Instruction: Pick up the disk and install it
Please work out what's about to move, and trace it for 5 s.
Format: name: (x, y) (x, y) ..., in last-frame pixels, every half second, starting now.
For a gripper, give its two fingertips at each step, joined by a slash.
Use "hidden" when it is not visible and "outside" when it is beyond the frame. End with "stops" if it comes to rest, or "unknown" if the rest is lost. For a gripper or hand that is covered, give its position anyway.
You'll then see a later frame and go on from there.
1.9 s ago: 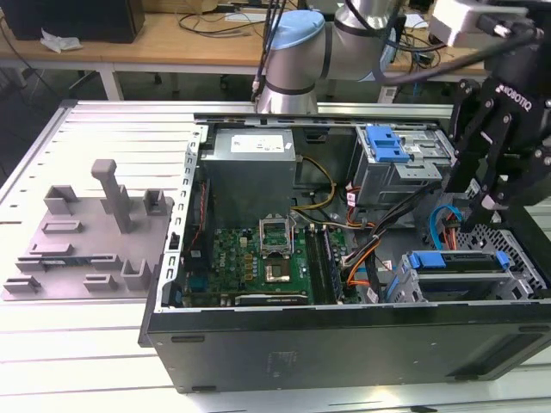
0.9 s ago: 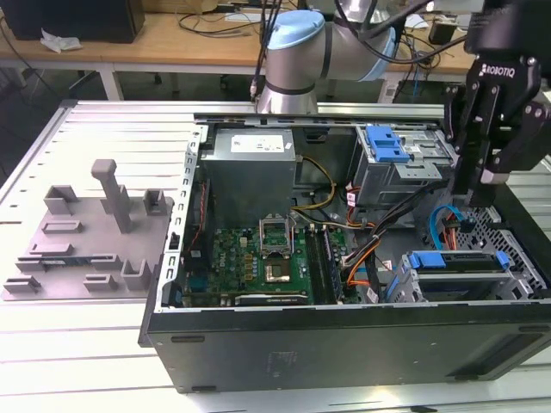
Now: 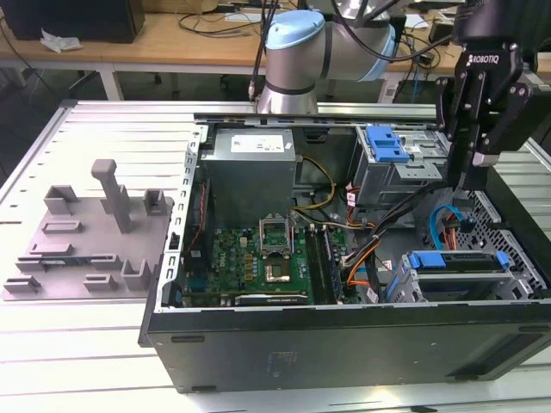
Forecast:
gripper: (456, 178)/(471, 187) (465, 179)/(481, 187) (466, 179)/(482, 187) (476, 177)/(492, 185) (492, 171)/(509, 178) (485, 168)/(501, 175) (481, 171)/(496, 178) (478, 173)/(492, 180) (483, 172)/(495, 179) (476, 176)/(486, 183) (471, 180)/(479, 186)

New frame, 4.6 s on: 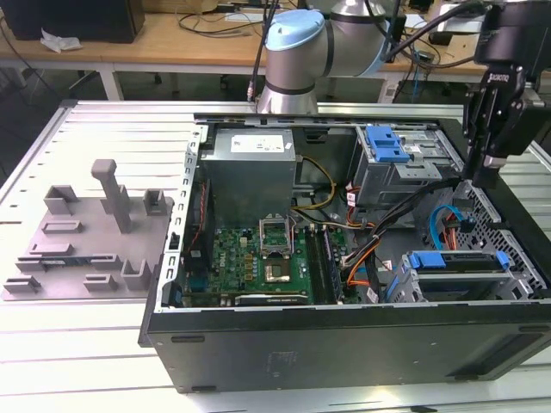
gripper: (475, 177)/(485, 184) (470, 180)/(479, 187) (468, 187)/(475, 194) (467, 189)/(474, 196) (466, 190)/(473, 197) (465, 193)/(473, 200) (464, 194)/(471, 202) stops

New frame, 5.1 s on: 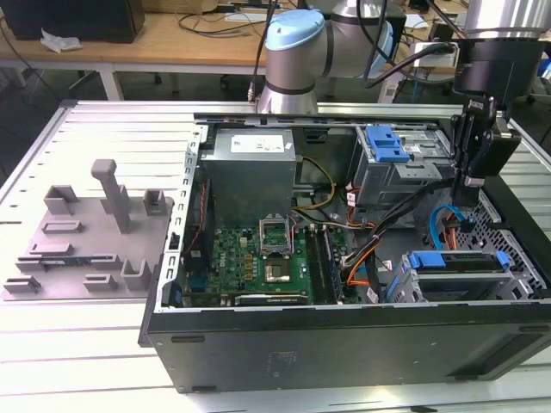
gripper: (463, 197)/(468, 203) (464, 199)/(467, 202) (464, 199)/(466, 201) (469, 196)/(471, 198) (479, 204)/(481, 207) (482, 213)/(484, 215) (485, 221)/(487, 224) (483, 226)/(486, 229) (484, 228)/(486, 232) (481, 226)/(483, 229) (480, 224)/(482, 227)

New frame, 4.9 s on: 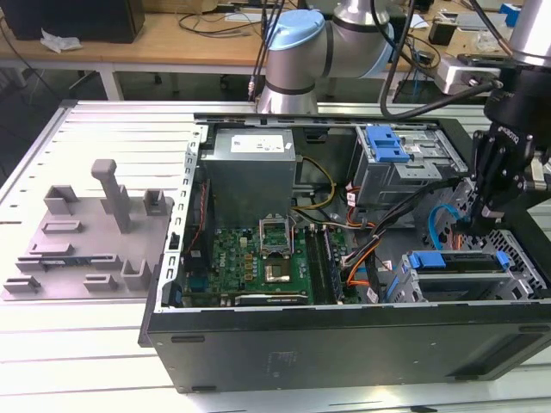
gripper: (480, 224)/(482, 227) (482, 225)/(484, 229) (486, 231)/(488, 234) (485, 232)/(488, 236) (485, 234)/(487, 238) stops

